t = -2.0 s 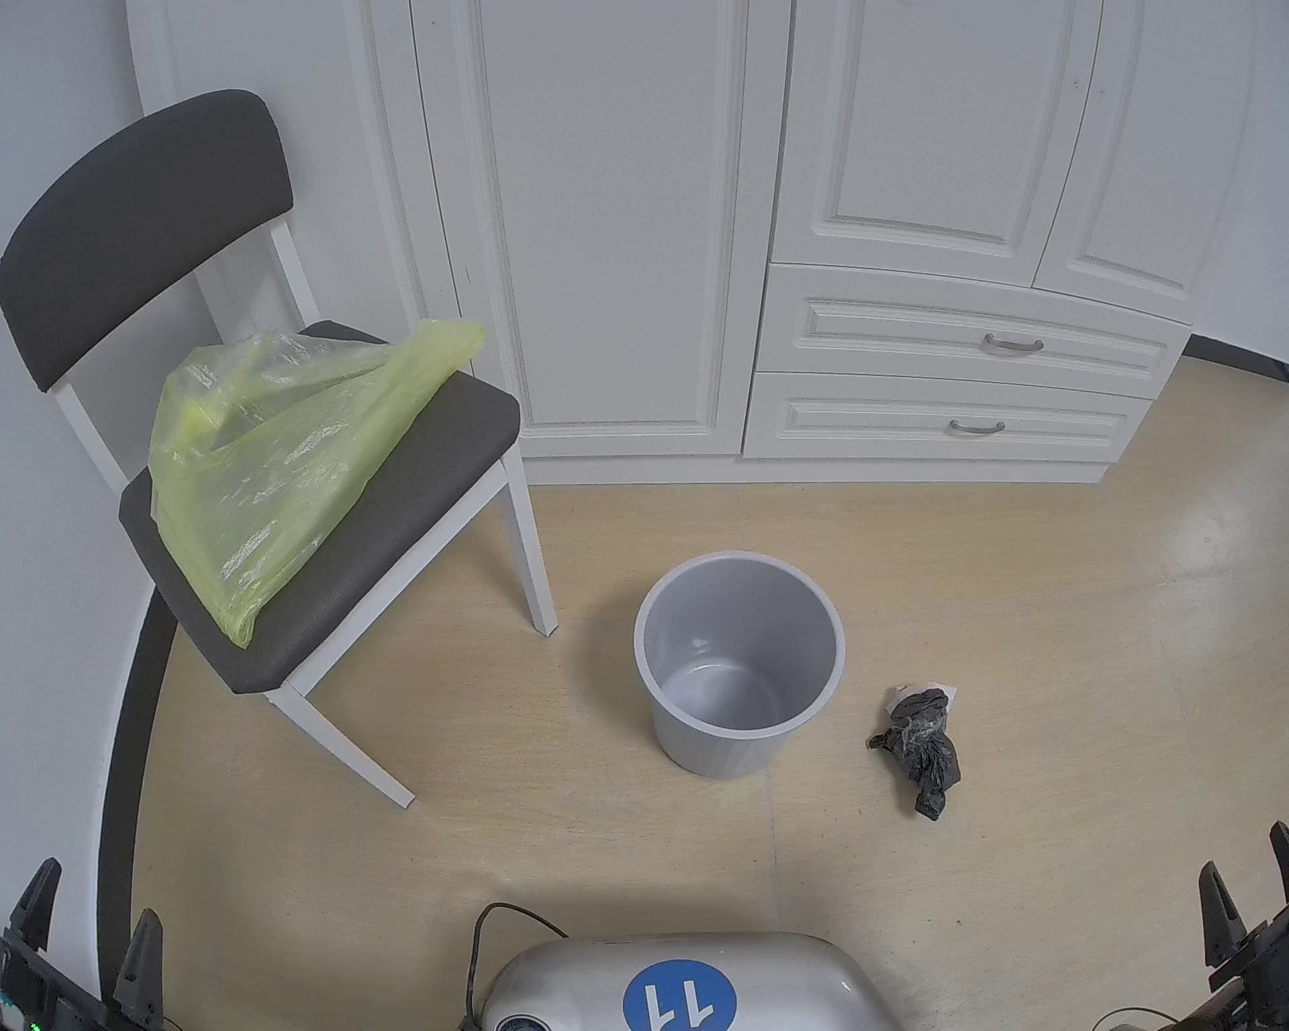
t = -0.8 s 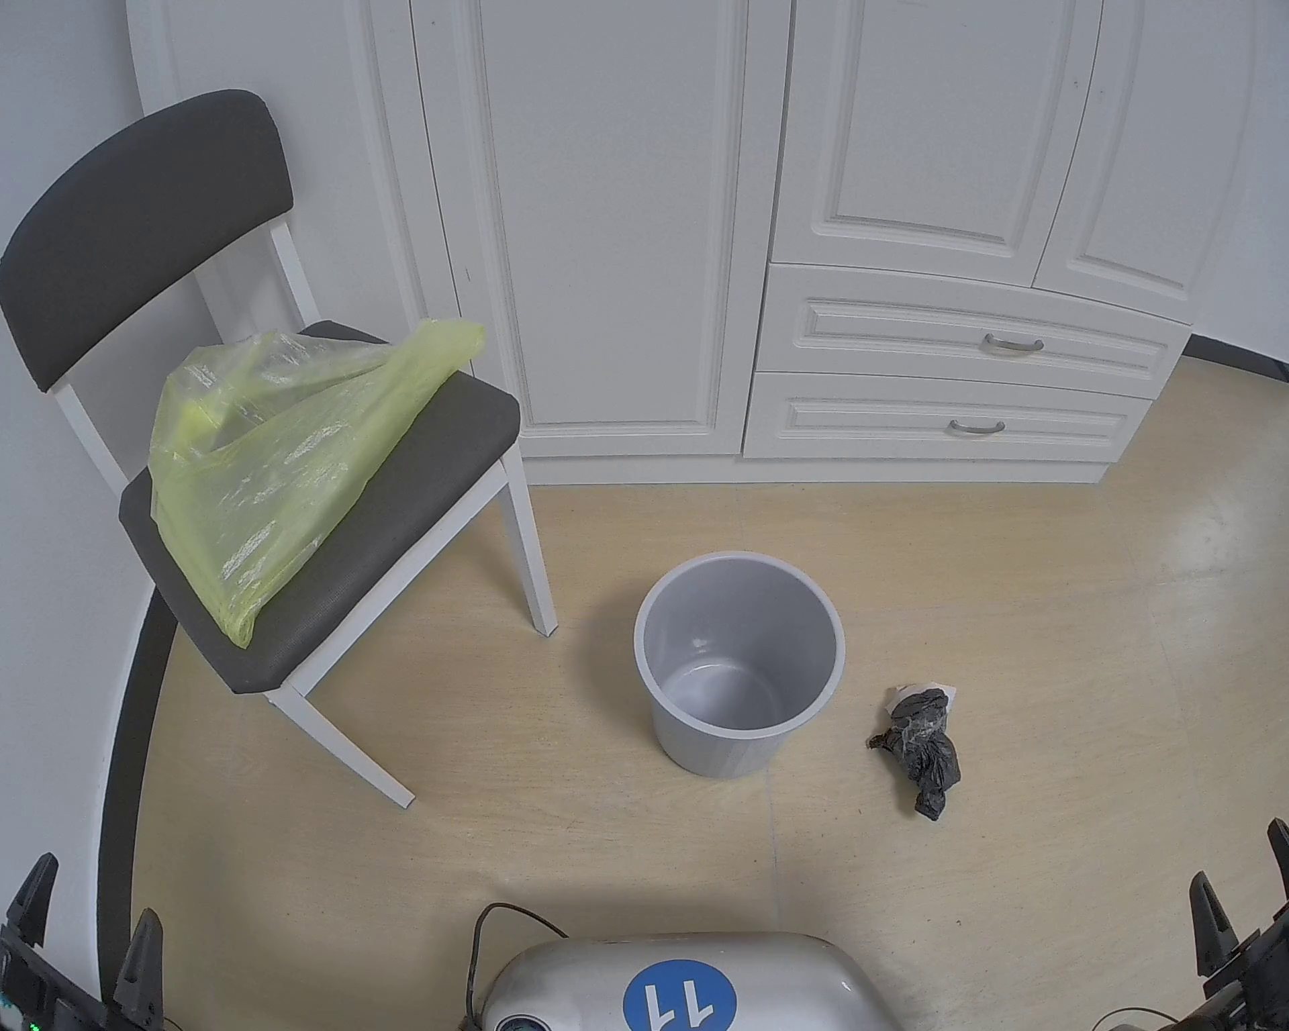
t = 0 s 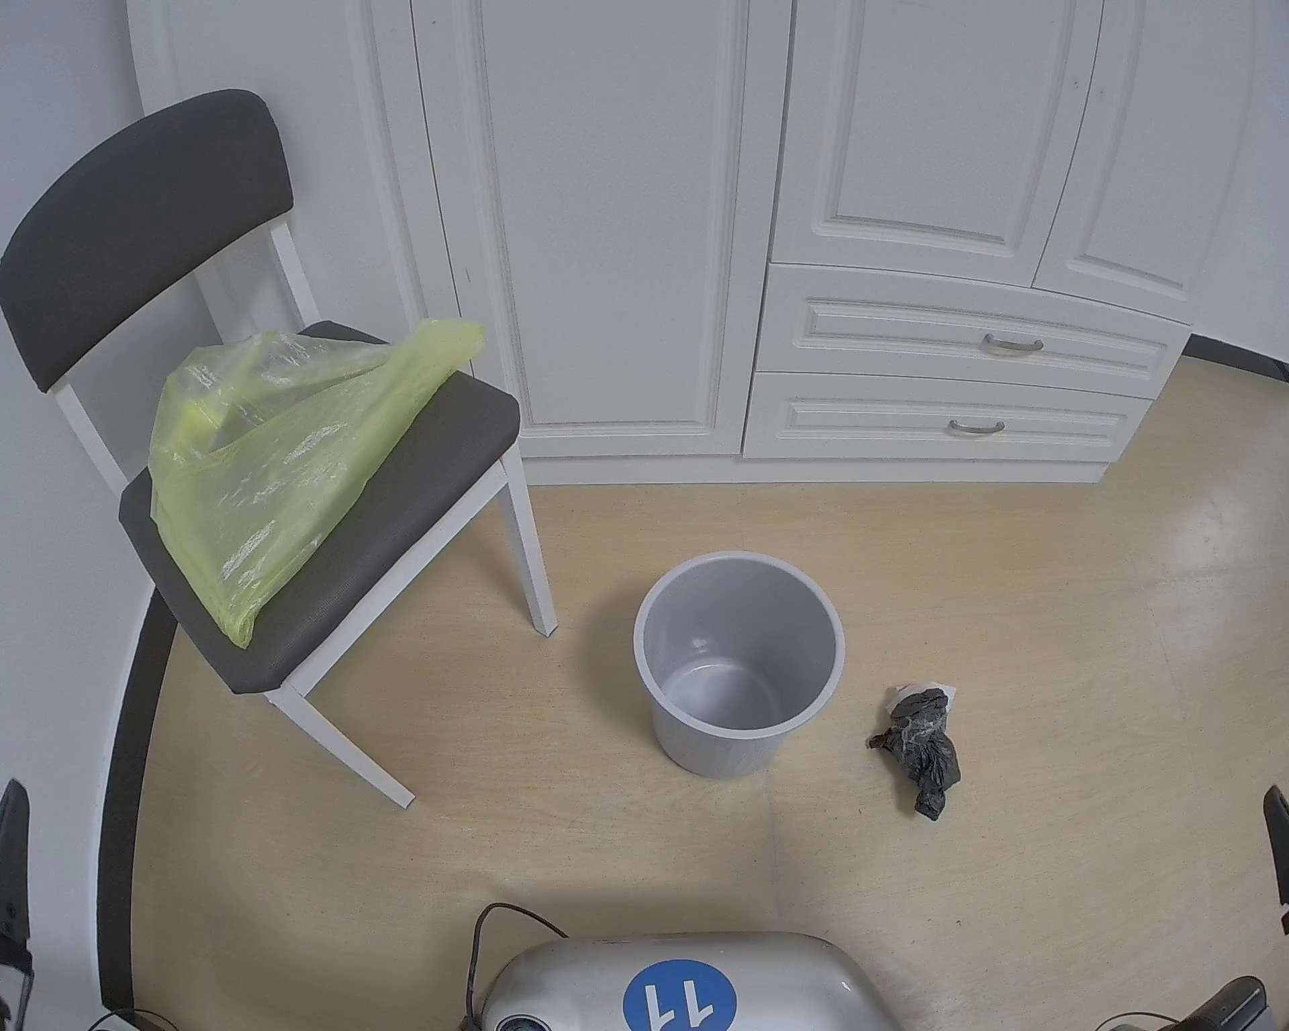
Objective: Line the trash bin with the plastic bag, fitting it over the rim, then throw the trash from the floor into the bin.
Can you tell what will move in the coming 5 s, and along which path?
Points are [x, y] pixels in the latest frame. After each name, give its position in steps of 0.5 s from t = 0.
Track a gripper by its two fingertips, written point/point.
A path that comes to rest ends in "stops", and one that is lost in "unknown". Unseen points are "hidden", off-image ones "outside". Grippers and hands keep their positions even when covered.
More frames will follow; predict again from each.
yellow plastic bag: [286, 447] [285, 446] [284, 445] [282, 441] [278, 435] [274, 431] [274, 433] [274, 426] [274, 422] [281, 421] [319, 434]
robot's left gripper: outside/[19, 790] [53, 626]/[148, 641] [157, 629]/[260, 640] [171, 612]/[270, 618] [123, 595]/[217, 594] [103, 569]/[195, 565] [106, 589]/[198, 591] [96, 575]/[186, 573] [134, 546]/[141, 546] [172, 531]/[177, 531] [215, 455]/[220, 455]
robot's right gripper: [1272, 793]/outside [1260, 601]/outside [1177, 558]/[1247, 561] [1157, 570]/[1230, 570] [1155, 569]/[1229, 571] [1157, 569]/[1231, 570] [1156, 572]/[1229, 572] [1155, 573]/[1228, 572] [1149, 579]/[1222, 575] [1139, 589]/[1213, 581] [1119, 555]/[1193, 549]

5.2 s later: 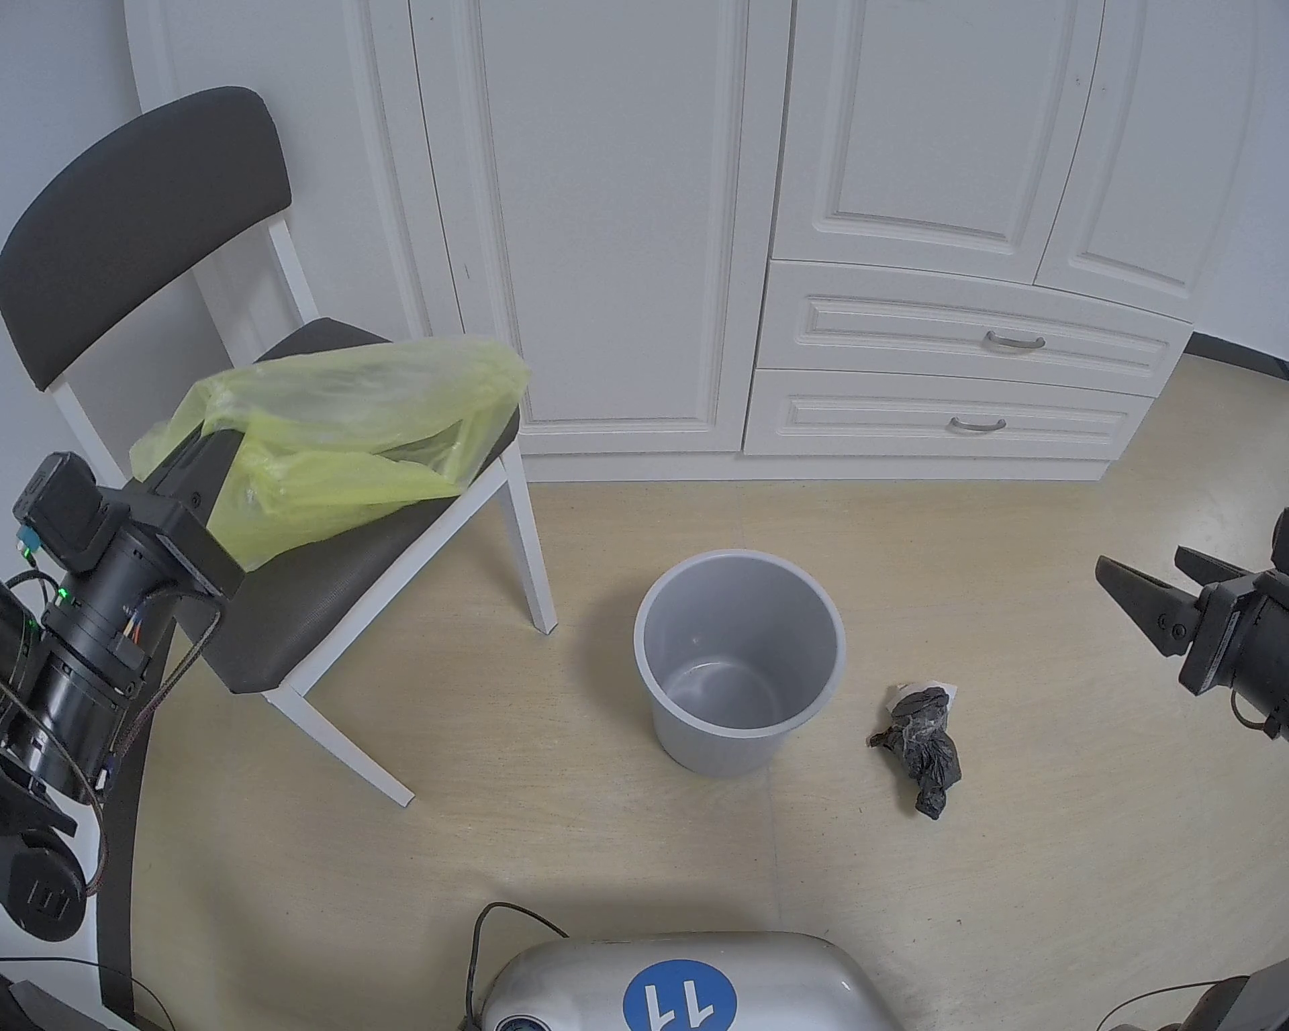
yellow plastic bag: [334, 439] [419, 443] [499, 479] [512, 484] [508, 526] [477, 555] [457, 556] [506, 572] [590, 598] [692, 620] [803, 621]
robot's left gripper: [236, 410]/[241, 410] [253, 248]/[258, 245] [194, 218]/[197, 215] [196, 241]/[196, 238] [235, 304]/[235, 304] [166, 272]/[161, 271] [154, 269]/[150, 268] [156, 269]/[151, 268] [207, 301]/[204, 301] [465, 432]/[473, 434] [528, 460]/[535, 460]
robot's right gripper: [1104, 565]/[1178, 555] [1054, 559]/[1135, 555] [966, 636]/[1061, 610] [946, 626]/[1043, 607] [924, 603]/[1021, 598] [907, 625]/[1006, 620] [888, 642]/[981, 640] [933, 650]/[938, 650] [974, 630]/[978, 630] [1074, 546]/[1077, 547] [1114, 513]/[1117, 514]

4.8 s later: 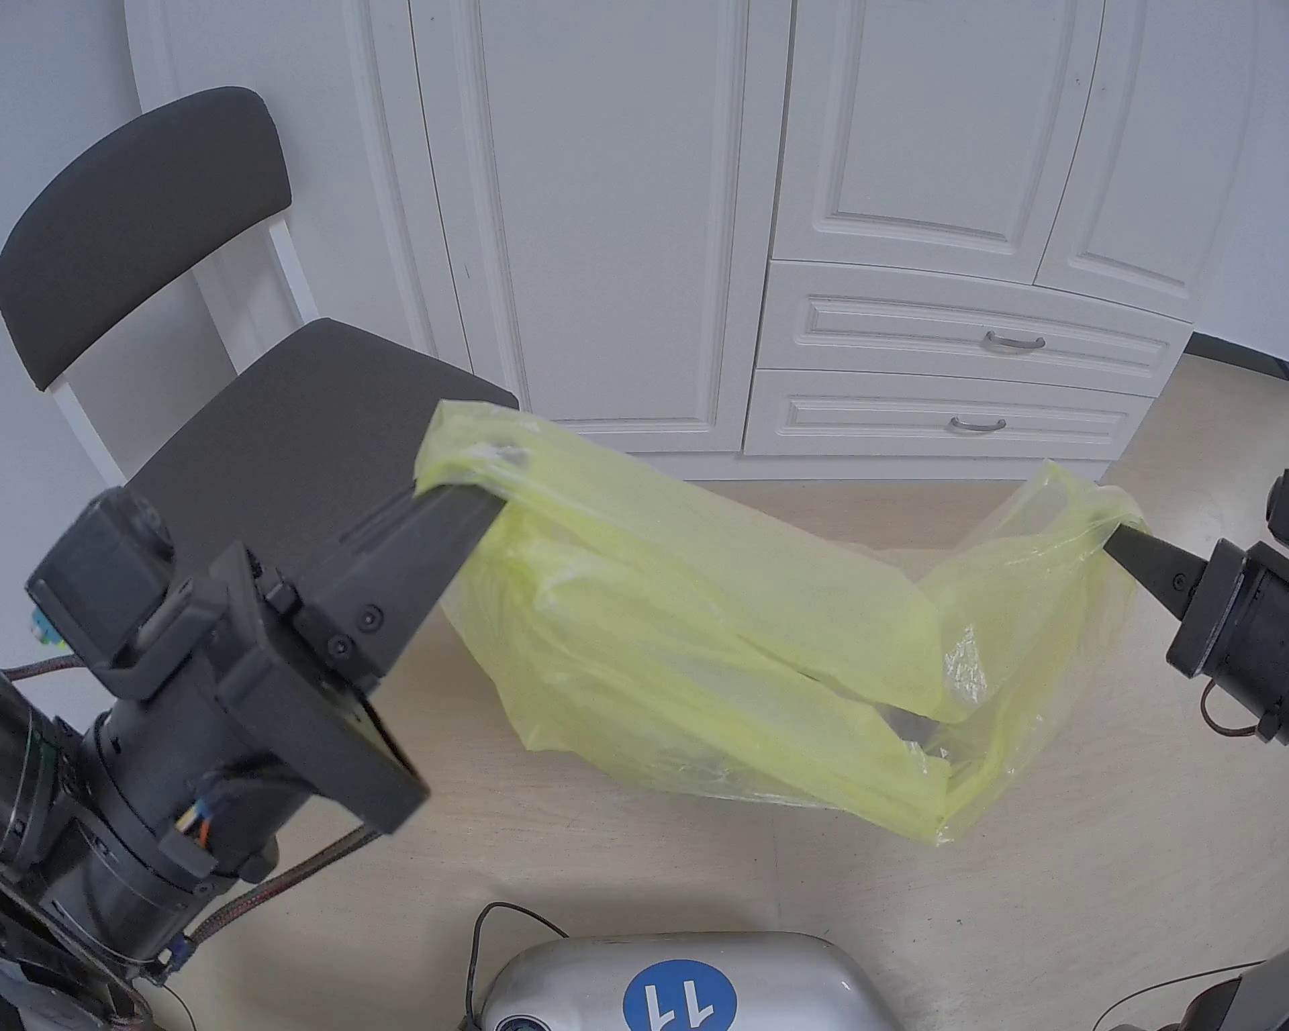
yellow plastic bag: [769, 628] [844, 616] [874, 633] [862, 668] [840, 673] [812, 664] [784, 655] [760, 644] [755, 623] [767, 625] [769, 635]
robot's left gripper: [502, 455]/[510, 456] [573, 469]/[580, 468] [632, 526]/[639, 525] [634, 551]/[640, 551] [629, 548]/[636, 548] [644, 480]/[650, 479] [676, 536]/[681, 536] [661, 540]/[667, 539] [662, 531]/[666, 530] [709, 530]/[714, 529] [694, 553]/[698, 552]
robot's right gripper: [1097, 526]/[1100, 527] [1116, 506]/[1119, 508] [1076, 535]/[1080, 536] [1055, 568]/[1059, 568] [1032, 578]/[1036, 579] [932, 540]/[936, 540] [868, 575]/[873, 575] [809, 573]/[813, 574] [821, 561]/[825, 563] [845, 556]/[849, 558] [837, 571]/[841, 573]

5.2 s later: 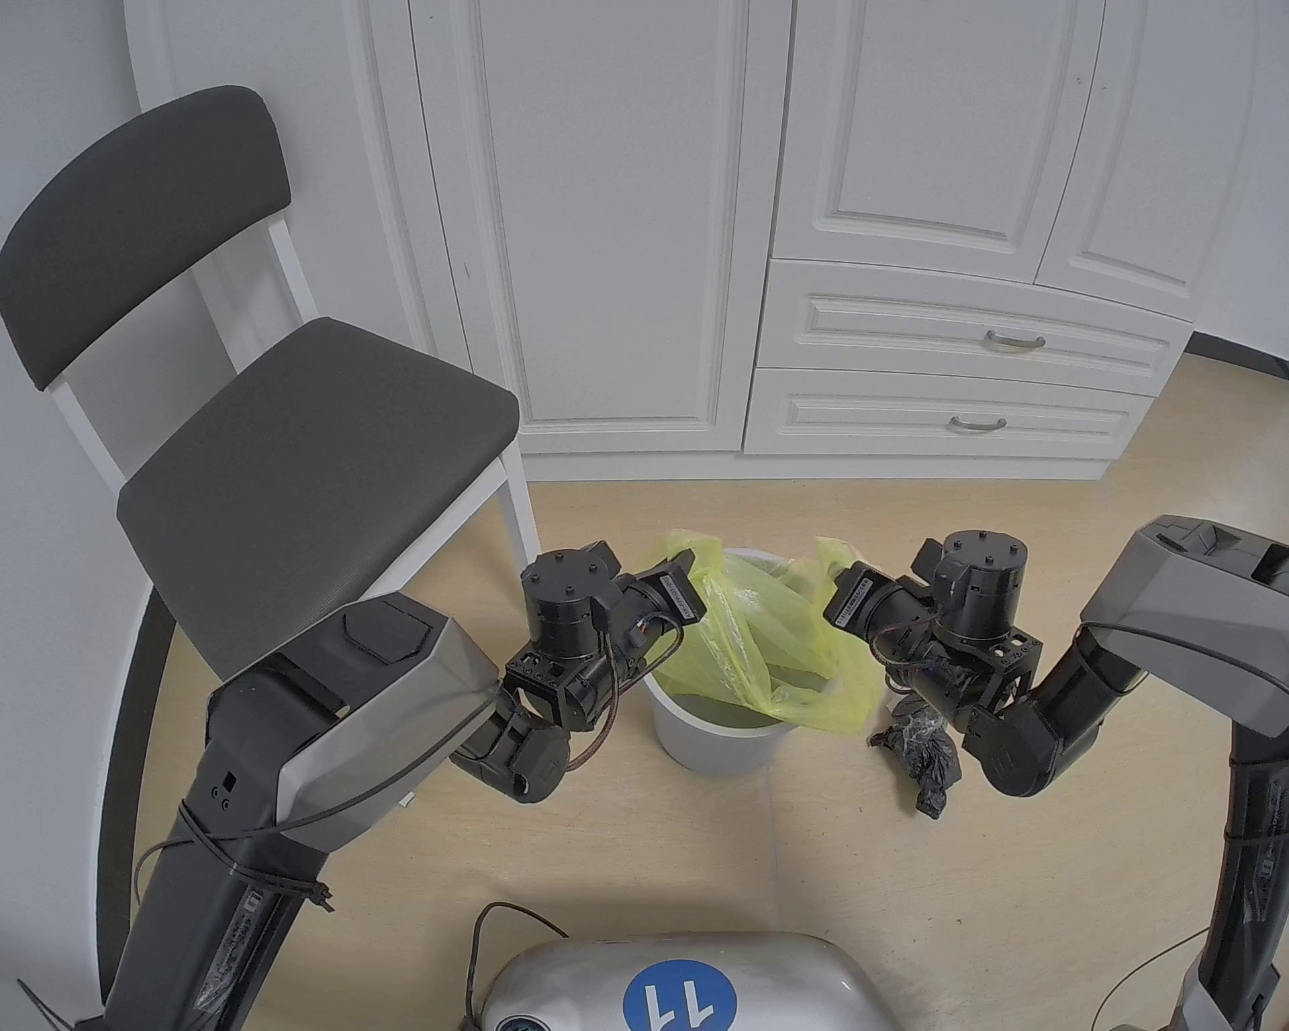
yellow plastic bag: [765, 636] [741, 628] [753, 635] [760, 643] [765, 650] [768, 661] stops
robot's left gripper: [685, 554]/[689, 553] [641, 528]/[645, 526] [660, 559]/[664, 557] [656, 571]/[660, 569] [644, 560]/[649, 559] [633, 547]/[637, 546] [626, 614]/[630, 615] [579, 606]/[583, 607] [568, 627]/[572, 628] [597, 623]/[601, 623] [605, 549]/[609, 548]
robot's right gripper: [834, 568]/[837, 570] [811, 565]/[814, 567] [837, 550]/[840, 552] [874, 583]/[878, 584] [902, 625]/[906, 624] [936, 677]/[941, 675] [952, 693]/[956, 691] [979, 695]/[983, 693] [981, 719]/[985, 716] [950, 735]/[954, 732] [946, 725]/[950, 723]

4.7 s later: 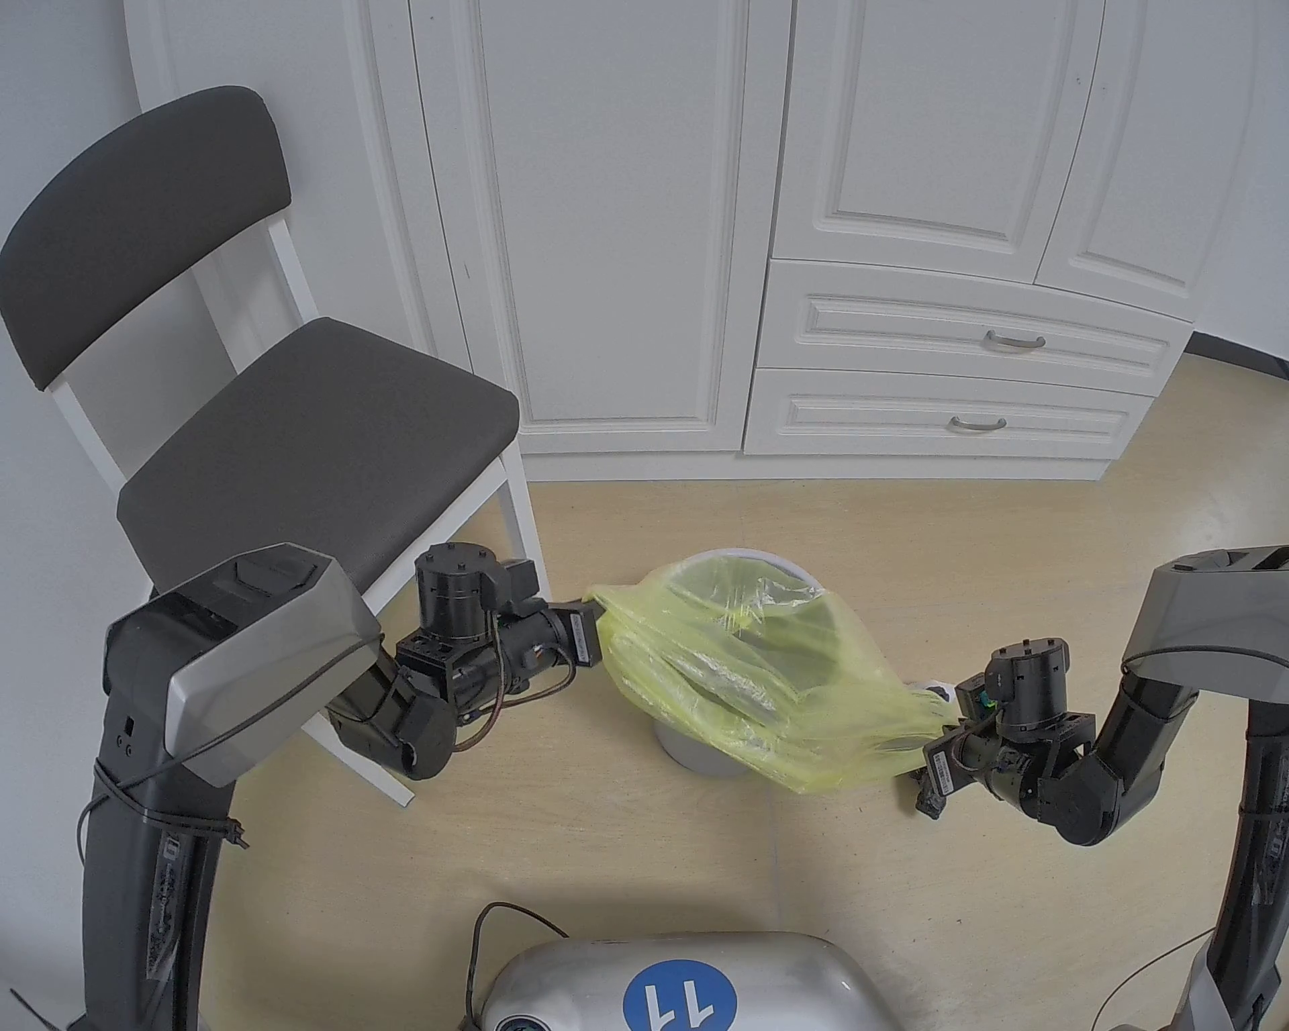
robot's left gripper: [600, 602]/[604, 602] [607, 554]/[612, 554] [641, 562]/[645, 561] [634, 565]/[638, 564] [607, 611]/[611, 611] [574, 627]/[578, 627] [585, 611]/[589, 611] [591, 579]/[595, 578] [533, 637]/[537, 638] [542, 644]/[546, 645] [575, 615]/[579, 615]
robot's right gripper: [949, 727]/[953, 725] [944, 729]/[948, 727] [973, 706]/[977, 704] [996, 698]/[1000, 696] [1007, 722]/[1011, 721] [988, 742]/[992, 739] [961, 735]/[965, 733] [943, 728]/[947, 726] [975, 756]/[979, 754] [976, 761]/[980, 758] [935, 743]/[938, 741]

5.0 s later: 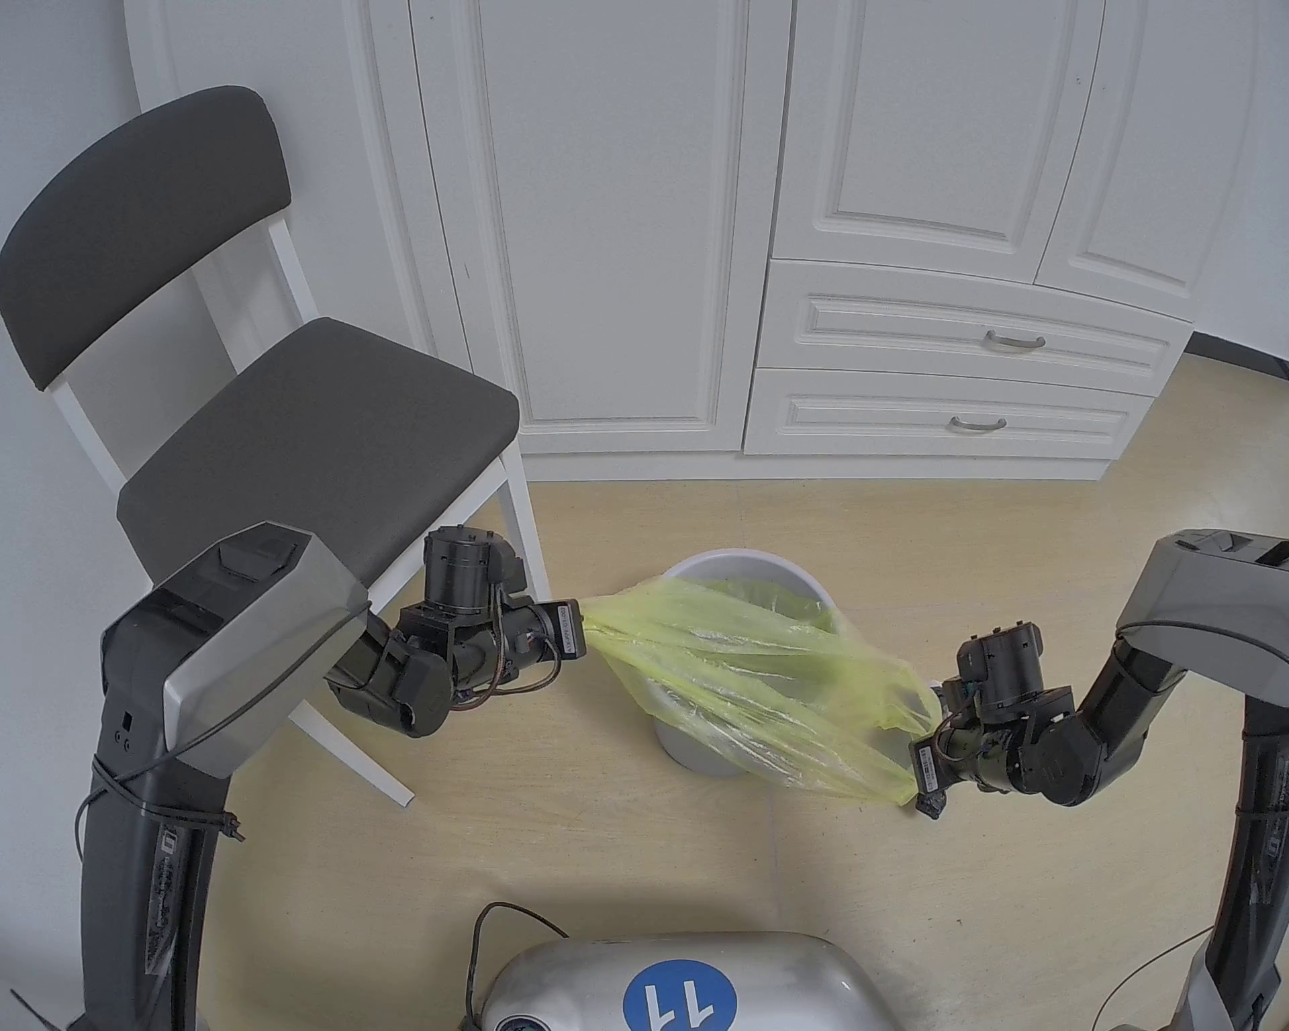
yellow plastic bag: [763, 687] [751, 695] [751, 693] [750, 692] [749, 691] [749, 697] [749, 701] [757, 705] [757, 705] [756, 681] [748, 634]
robot's left gripper: [575, 615]/[579, 615] [541, 639]/[545, 640] [541, 631]/[545, 632] [581, 594]/[585, 594] [562, 619]/[566, 619] [559, 613]/[564, 612] [551, 607]/[556, 606] [515, 607]/[589, 602] stops
robot's right gripper: [935, 743]/[938, 741] [925, 772]/[929, 770] [910, 787]/[915, 785] [904, 746]/[908, 744] [870, 781]/[942, 749] [887, 744]/[964, 704] [794, 709]/[880, 663] [742, 659]/[822, 612] [756, 692]/[833, 644] [792, 634]/[797, 632] [765, 484]/[770, 484]

